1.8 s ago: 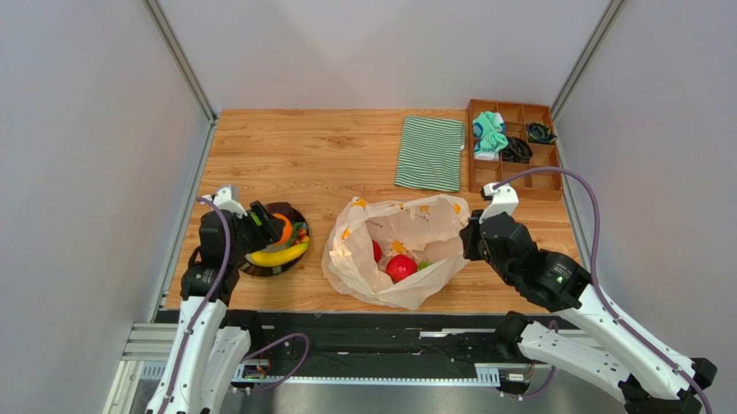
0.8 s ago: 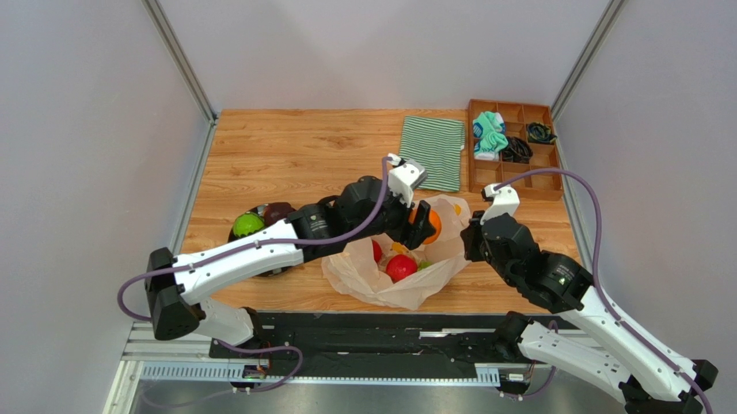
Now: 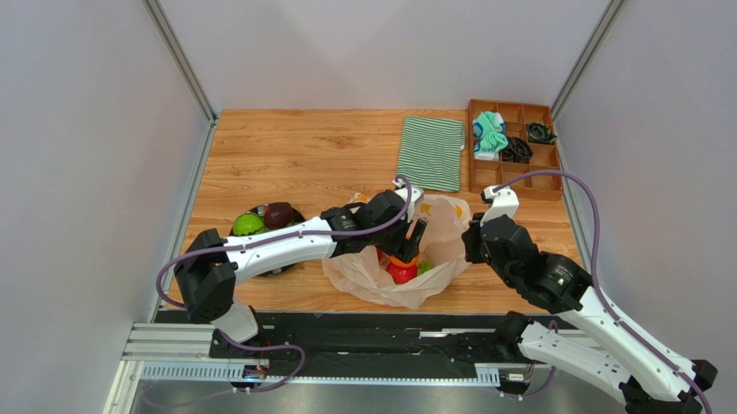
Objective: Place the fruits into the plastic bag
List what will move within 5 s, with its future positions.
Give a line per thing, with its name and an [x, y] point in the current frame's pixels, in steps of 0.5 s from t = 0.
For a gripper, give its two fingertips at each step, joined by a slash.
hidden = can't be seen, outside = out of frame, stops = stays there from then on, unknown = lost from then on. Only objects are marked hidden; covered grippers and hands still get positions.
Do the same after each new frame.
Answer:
orange: [403, 253] [414, 242] [419, 237] stops
small berry cluster with leaves: hidden hidden hidden [296, 235] [296, 235] hidden hidden hidden [312, 216] [347, 203] [423, 225]
robot's left gripper: [395, 240]/[418, 254] [393, 240]/[420, 256] [407, 231]/[428, 253] [310, 176]/[340, 183] [287, 224]/[310, 220] [293, 234]/[312, 232] [299, 233]/[310, 232] [303, 232]/[311, 232] [306, 213]/[314, 213] [335, 189]/[341, 194] [418, 212]/[423, 220]

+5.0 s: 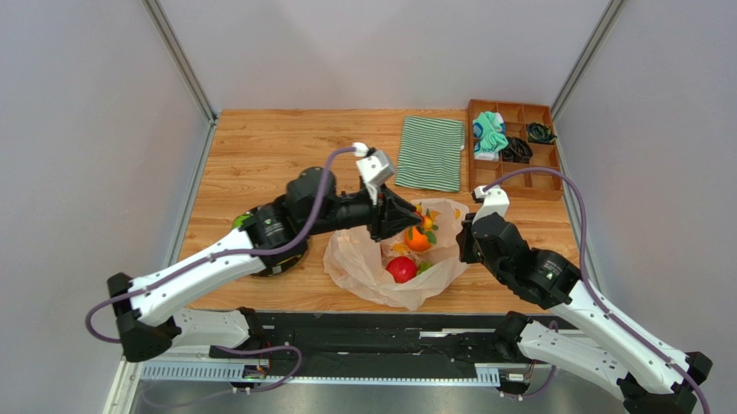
small berry cluster with leaves: [424, 224] [415, 250] [409, 260] [405, 252] stops
dark purple fruit: hidden [275, 214] [275, 214] [275, 214] [275, 214] [275, 214] [275, 214] [275, 214] [275, 214] [278, 209] [343, 200]
robot's left gripper: [417, 209]/[421, 217] [413, 235]/[420, 241] [409, 240]/[419, 248] [406, 236]/[424, 253] [363, 193]/[384, 214] [278, 198]/[310, 194] [261, 208]/[292, 202] [257, 207]/[288, 202] [260, 210]/[290, 206] [265, 208]/[294, 205] [305, 182]/[333, 186]

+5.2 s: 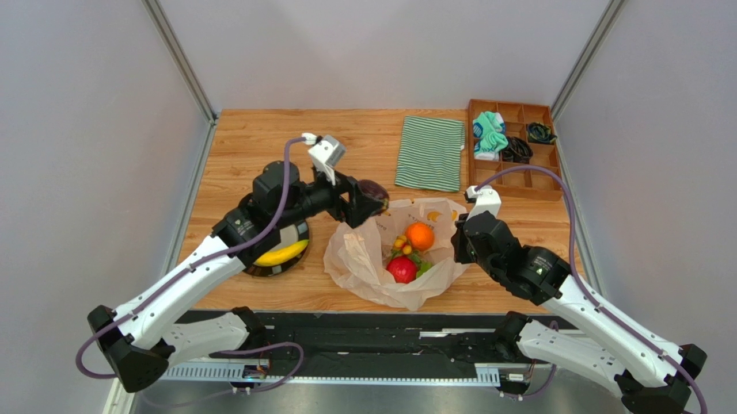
dark purple fruit: [371, 197] [431, 251] [415, 257] [408, 262] [438, 259] stops
robot's left gripper: [361, 184]/[383, 202] [424, 235]/[445, 258] [406, 240]/[430, 260] [404, 238]/[429, 259] [407, 228]/[431, 252] [334, 183]/[360, 205] [246, 201]/[277, 194] [229, 219]/[259, 205] [234, 229]/[262, 215] [240, 226]/[262, 214] [238, 218]/[260, 206]

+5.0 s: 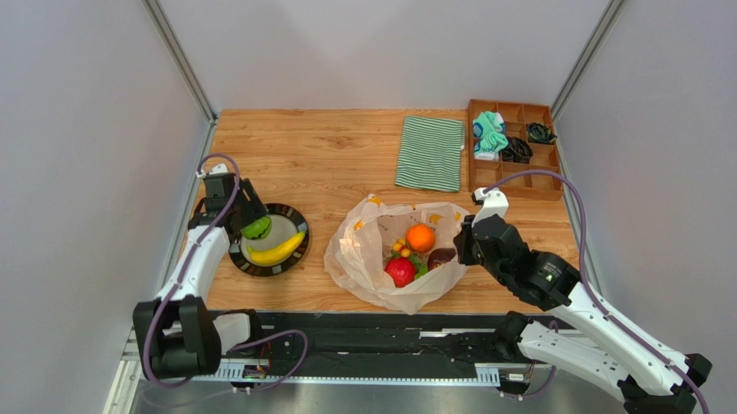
small green watermelon: [256, 225] [279, 213] [352, 213] [400, 238] [400, 248] stops
robot's left gripper: [239, 221]/[261, 209] [250, 205]/[272, 196] [337, 190]/[359, 198] [393, 216]/[418, 228] [393, 228]/[417, 241] [396, 229]/[423, 244] [407, 222]/[425, 249] [280, 179]/[311, 183] [265, 235]/[295, 229] [273, 235]/[301, 232] [274, 238]/[301, 237]

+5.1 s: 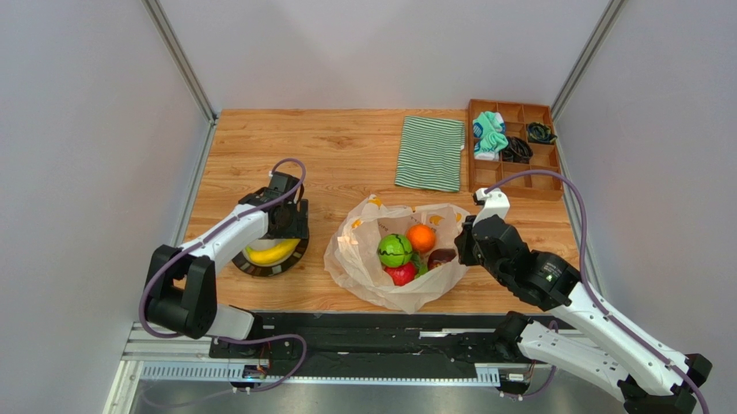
yellow banana: [275, 252] [272, 250] [271, 251] [277, 251] [327, 226] [421, 216] [428, 245] [410, 263] hidden hidden hidden
robot's left gripper: [274, 236]/[300, 236] [265, 224]/[292, 223] [273, 237]/[296, 238] [281, 236]/[287, 236] [338, 185]/[346, 188] [437, 216]/[443, 220] [446, 231]/[453, 235] [429, 248]/[440, 255] [423, 224]/[447, 242] [317, 211]/[348, 218] [345, 237]/[352, 238]

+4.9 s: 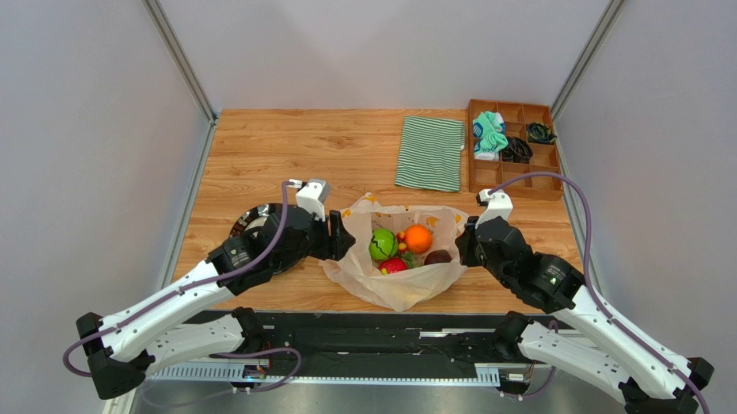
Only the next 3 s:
orange: [417, 239] [417, 236] hidden [387, 195] stops
translucent plastic bag: [394, 252] [397, 219] [405, 192] [405, 209] stops
robot's left gripper: [336, 234]/[355, 239] [335, 154]/[335, 154] [340, 167]/[340, 167] [328, 178]/[352, 183] [287, 159]/[316, 161] [248, 182]/[282, 185] [239, 204]/[274, 206]
robot's right gripper: [457, 240]/[457, 240] [464, 135]/[464, 135] [459, 149]/[459, 149] [450, 176]/[471, 172] [460, 159]/[500, 156] [502, 176]/[540, 184] [506, 193]/[543, 203]

